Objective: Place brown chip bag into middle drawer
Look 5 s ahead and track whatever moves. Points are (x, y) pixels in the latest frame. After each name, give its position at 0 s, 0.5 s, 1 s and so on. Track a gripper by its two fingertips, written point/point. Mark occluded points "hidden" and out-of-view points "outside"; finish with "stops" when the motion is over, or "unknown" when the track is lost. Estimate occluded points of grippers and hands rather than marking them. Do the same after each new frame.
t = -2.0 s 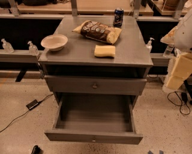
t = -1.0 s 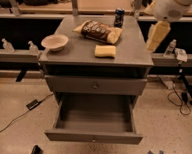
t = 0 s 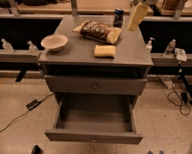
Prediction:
brown chip bag: (98, 32) (98, 32) (98, 32) (98, 32) (98, 32) (98, 32) (97, 31) (98, 30) (100, 26) (97, 17) (93, 8)
robot gripper: (130, 32)/(130, 0) (102, 36)/(105, 1) (85, 39)/(89, 6) (84, 40)/(88, 7) (84, 42)/(86, 12) (85, 39)/(87, 20) (87, 34)/(89, 26) (89, 29)/(90, 24) (91, 21)/(92, 16) (91, 11)/(92, 8) (91, 1)/(92, 0)

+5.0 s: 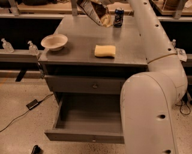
brown chip bag: (93, 8) (96, 6) (106, 0) hidden hidden hidden (13, 20) (0, 53) (16, 50) (36, 51) (51, 61)
robot gripper: (91, 1)/(92, 0) (91, 1)/(92, 0) outside outside outside outside outside outside outside (24, 29)/(27, 18) (43, 42)/(45, 33)

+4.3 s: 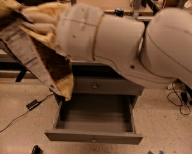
brown chip bag: (32, 48) (46, 57) (61, 67) (78, 79) (93, 89) (96, 89) (98, 88) (99, 86) (101, 89) (100, 101) (98, 113)
robot gripper: (18, 24)/(20, 13) (37, 38)/(39, 28) (55, 52)/(58, 43) (76, 67)/(79, 60) (93, 79)/(96, 73) (96, 81)/(98, 75) (99, 82)/(101, 77) (101, 83)/(103, 78) (103, 85)/(105, 81) (103, 99)/(108, 84) (103, 114)/(112, 87)

